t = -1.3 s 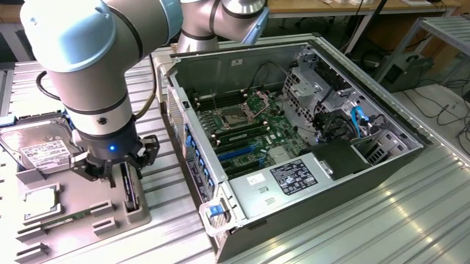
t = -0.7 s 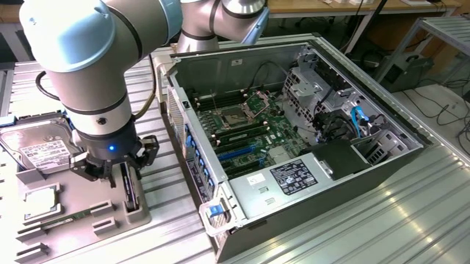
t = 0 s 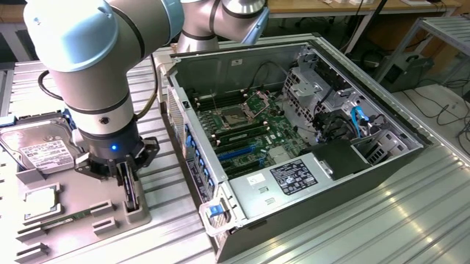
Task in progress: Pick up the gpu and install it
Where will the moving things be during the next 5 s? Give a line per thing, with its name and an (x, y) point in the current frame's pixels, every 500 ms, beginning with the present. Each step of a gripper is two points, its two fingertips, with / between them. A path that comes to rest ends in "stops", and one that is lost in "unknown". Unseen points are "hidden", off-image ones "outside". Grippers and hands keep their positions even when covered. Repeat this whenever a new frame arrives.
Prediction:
slim graphics card: (128, 185) (128, 185) (128, 185) (128, 184) (128, 183) (127, 181) (126, 179) (125, 177) (124, 174) (123, 171) (121, 168)
gripper: (135, 178)/(121, 182) (133, 178)/(123, 181) (133, 178)/(123, 181) (133, 178)/(123, 181) (133, 178)/(123, 181) (132, 175)/(122, 178) (131, 172)/(121, 175) (130, 170)/(120, 172) (129, 166)/(118, 169) (128, 163)/(117, 166) (127, 160)/(116, 163)

